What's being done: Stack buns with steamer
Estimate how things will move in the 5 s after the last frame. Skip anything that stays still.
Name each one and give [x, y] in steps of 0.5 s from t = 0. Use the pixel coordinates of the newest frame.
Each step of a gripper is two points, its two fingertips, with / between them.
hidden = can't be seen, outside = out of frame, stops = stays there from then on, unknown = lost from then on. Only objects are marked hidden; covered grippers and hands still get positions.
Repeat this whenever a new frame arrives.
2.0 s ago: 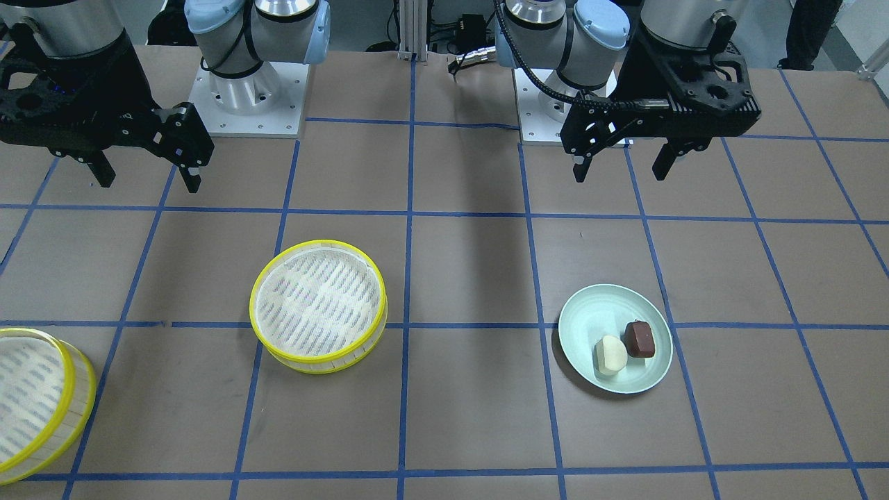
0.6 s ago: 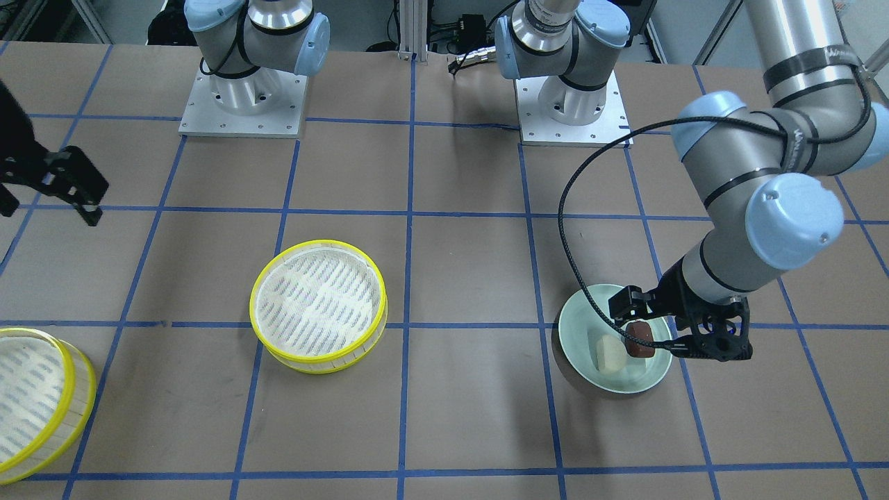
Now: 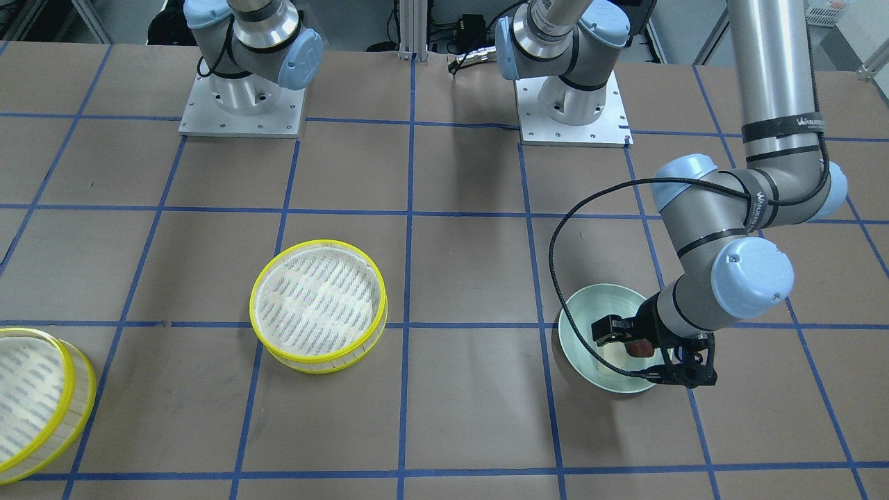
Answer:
yellow-rimmed steamer tray: [17, 404] [17, 404] [17, 404] [17, 404] [14, 370] [12, 333] [27, 306] [51, 284] [77, 275] [104, 283] [131, 292]
robot's left gripper: [648, 343]/[599, 342] [640, 350]/[594, 350] [622, 350]/[584, 349] [616, 349]/[584, 348] [606, 348]/[601, 347] [604, 338]/[601, 338] [527, 301]/[524, 301] [412, 282]/[410, 283] [353, 284]/[351, 284] [345, 284]/[334, 286] [363, 274]/[314, 284]
robot's right gripper: outside outside outside outside outside outside outside outside outside outside [45, 294]/[38, 294]

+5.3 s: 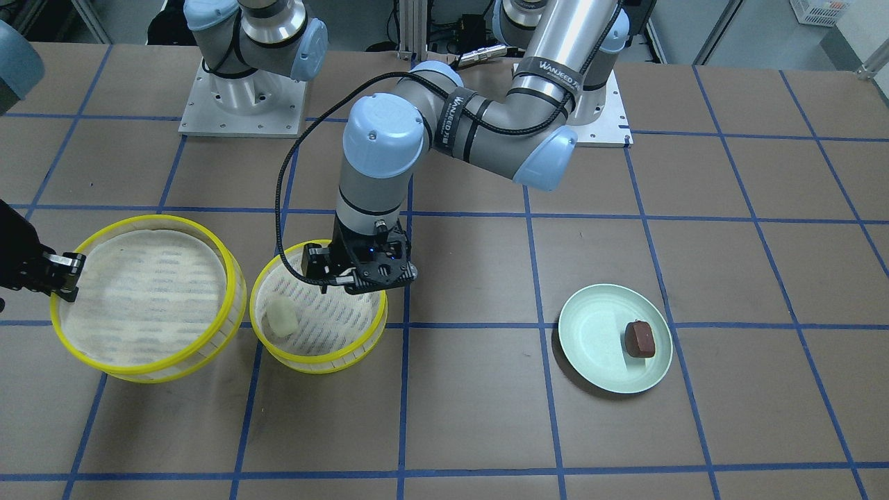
brown bun: [639, 339] [639, 339] [639, 339] [639, 339] [639, 339] [639, 339] [639, 339] [640, 340] [569, 315] [469, 280] [404, 264]
yellow-rimmed steamer tray: [149, 297] [222, 300] [260, 298] [293, 296] [313, 293] [312, 290] stops
robot's left gripper: [380, 279]/[328, 289] [499, 285]/[443, 292] [611, 290]/[553, 297] [658, 303]/[603, 304] [669, 324]/[617, 326] [657, 335]/[609, 337] [643, 339]/[620, 340] [644, 338]/[636, 338] [590, 307]/[585, 307] [465, 267]/[459, 268] [381, 257]/[376, 258]
robot's right gripper: [75, 295]/[68, 295] [149, 294]/[143, 293] [233, 288]/[227, 287] [251, 288]/[245, 288] [248, 286]/[243, 286] [248, 284]/[243, 284] [251, 282]/[245, 281] [249, 281]/[222, 279] [224, 244]/[154, 237] [207, 180]/[127, 175] [222, 165]/[144, 161]

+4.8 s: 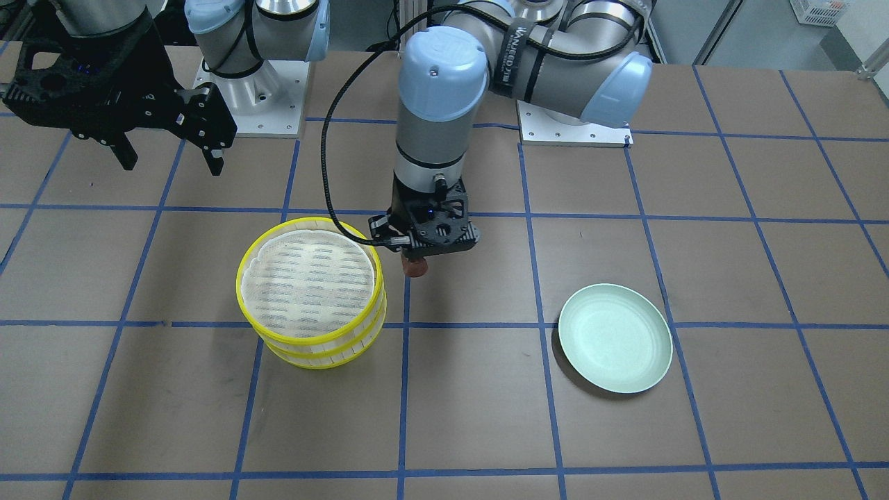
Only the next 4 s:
brown bun: [415, 261] [392, 268] [368, 274] [347, 279] stops
robot's left gripper: [413, 259]/[408, 260] [358, 259]/[352, 260] [357, 261]/[330, 267] [369, 255]/[317, 267] [427, 261]/[367, 268] [575, 247]/[508, 250] [631, 197]/[558, 197] [635, 189]/[561, 190] [637, 185]/[562, 186]

